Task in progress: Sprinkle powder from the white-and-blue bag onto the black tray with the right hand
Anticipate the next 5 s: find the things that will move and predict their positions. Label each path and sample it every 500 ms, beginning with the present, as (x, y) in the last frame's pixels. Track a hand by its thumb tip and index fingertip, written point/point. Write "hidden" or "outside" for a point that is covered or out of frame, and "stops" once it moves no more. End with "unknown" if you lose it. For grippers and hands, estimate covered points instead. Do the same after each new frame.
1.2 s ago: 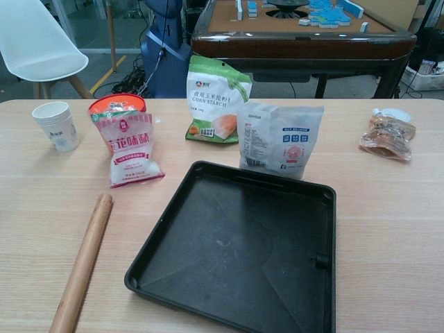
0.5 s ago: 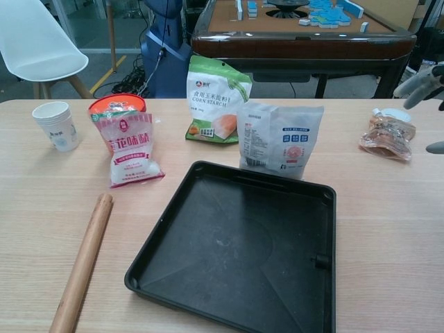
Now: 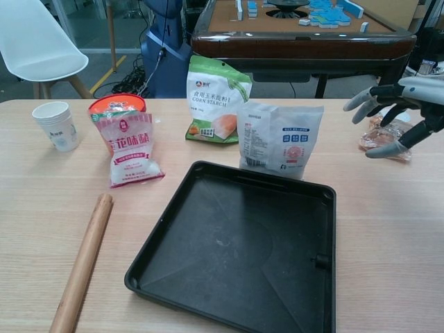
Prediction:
white-and-blue bag: (277, 141) (277, 141) (277, 141) (277, 143) (280, 133) (289, 119) (300, 110) (311, 113) (303, 127) (301, 141) (306, 153)
right robot hand: (367, 154)/(345, 108) (326, 157)/(314, 117) (293, 164)/(289, 128) (278, 171)/(279, 142) (277, 156)/(283, 136) (289, 142)/(294, 120) (308, 133)/(303, 104) (331, 126)/(303, 101) (323, 128)/(292, 112) (322, 135)/(290, 128) (327, 142)/(294, 141)

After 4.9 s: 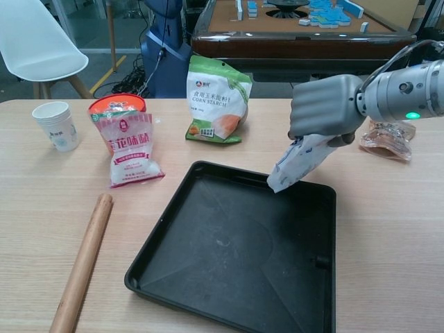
white-and-blue bag: (307, 153) (302, 152) (299, 145) (297, 121) (303, 107) (299, 120) (285, 131) (282, 141) (284, 153) stops
right robot hand: (328, 143)/(295, 142) (324, 141)/(290, 141) (321, 145)/(290, 135) (309, 139)/(298, 116) (300, 130)/(308, 107) (293, 140)/(303, 119) (286, 148)/(291, 127) (289, 152)/(286, 129) (296, 157)/(283, 134) (318, 153)/(296, 128) outside

